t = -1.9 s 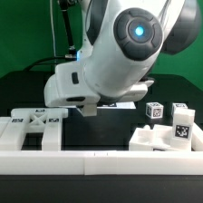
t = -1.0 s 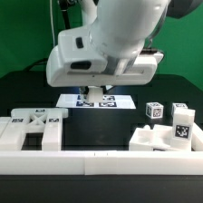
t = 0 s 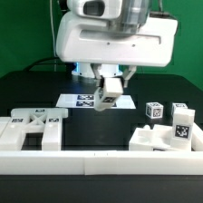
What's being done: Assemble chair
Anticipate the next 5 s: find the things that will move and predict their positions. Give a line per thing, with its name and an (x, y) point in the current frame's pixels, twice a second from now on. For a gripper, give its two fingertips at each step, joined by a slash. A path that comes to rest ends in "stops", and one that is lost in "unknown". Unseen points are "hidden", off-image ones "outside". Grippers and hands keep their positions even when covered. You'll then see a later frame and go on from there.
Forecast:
white chair leg: (108, 94) (130, 95) (141, 98) (151, 101) (149, 103) (154, 105) (153, 106) (151, 107) (149, 112) (147, 115) (146, 117)
gripper: (104, 86)/(119, 86) (126, 86)/(141, 86) (140, 87)/(157, 87) (144, 90)/(161, 89) (142, 89)/(159, 89) (148, 93)/(165, 93) (143, 90)/(160, 91) (142, 93)/(159, 94) (141, 98)/(158, 99) (140, 103)/(156, 104) (138, 106)/(155, 107)

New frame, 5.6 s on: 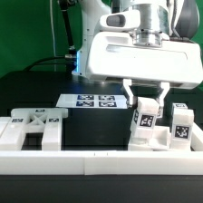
white chair seat: (159, 141) (159, 141) (159, 141) (159, 141) (159, 141) (159, 141) (159, 141) (159, 141) (160, 141) (163, 141) (166, 141)
white chair leg: (182, 130) (182, 130) (182, 130) (182, 130) (182, 130) (182, 130) (182, 130) (182, 130) (183, 129) (186, 129) (191, 129)
gripper: (137, 108)/(153, 109) (132, 109)/(157, 111) (125, 108)/(163, 111) (124, 97)/(162, 99) (125, 102)/(163, 103) (125, 106)/(162, 104) (123, 108)/(161, 106) (133, 108)/(150, 107) (133, 107)/(151, 108) (135, 107)/(153, 109) (141, 106)/(156, 110)

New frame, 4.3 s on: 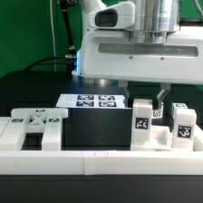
white chair leg: (142, 122) (145, 122) (149, 122) (152, 123) (154, 123) (154, 123) (154, 123) (153, 123) (152, 123) (153, 123) (154, 124)
white chair seat: (161, 141) (165, 141) (168, 141) (170, 141) stops
white chair leg: (184, 129) (189, 129) (193, 128) (195, 128) stops
gripper: (134, 107)/(152, 108) (138, 106)/(154, 110) (145, 106)/(157, 111) (152, 106)/(159, 111) (147, 103)/(166, 114) (141, 105)/(177, 112) (138, 107)/(178, 110) (134, 109)/(174, 108) (139, 110)/(165, 109) (143, 109)/(162, 110) (146, 109)/(162, 112)

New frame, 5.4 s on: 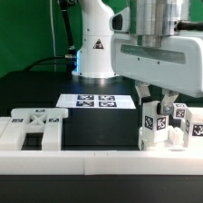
gripper: (149, 108)/(161, 113) (152, 108)/(160, 113) (145, 105)/(167, 116) (139, 107)/(174, 114) (137, 109)/(177, 112) (136, 111)/(176, 110) (140, 111)/(170, 110) (146, 110)/(164, 111) (148, 109)/(164, 113) (151, 110)/(162, 114) (150, 108)/(166, 116)

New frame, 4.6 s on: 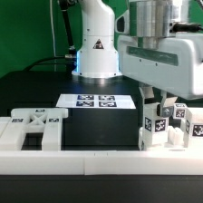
gripper: (152, 110)/(162, 115) (148, 108)/(167, 116) (141, 108)/(177, 114) (137, 110)/(178, 113) (135, 112)/(174, 110) (141, 112)/(164, 110) (144, 111)/(162, 112) (147, 111)/(164, 114) (150, 111)/(163, 115) (154, 111)/(162, 116) (147, 109)/(168, 119)

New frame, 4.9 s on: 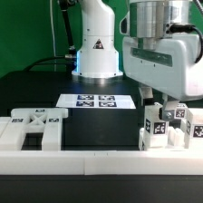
gripper: (149, 110)/(165, 118) (142, 110)/(174, 118) (139, 112)/(177, 117) (137, 114)/(178, 115) (144, 115)/(168, 114) (147, 115)/(165, 115) (150, 114)/(166, 117) (155, 114)/(166, 118) (155, 114)/(166, 119) (142, 112)/(178, 119) (138, 114)/(179, 117)

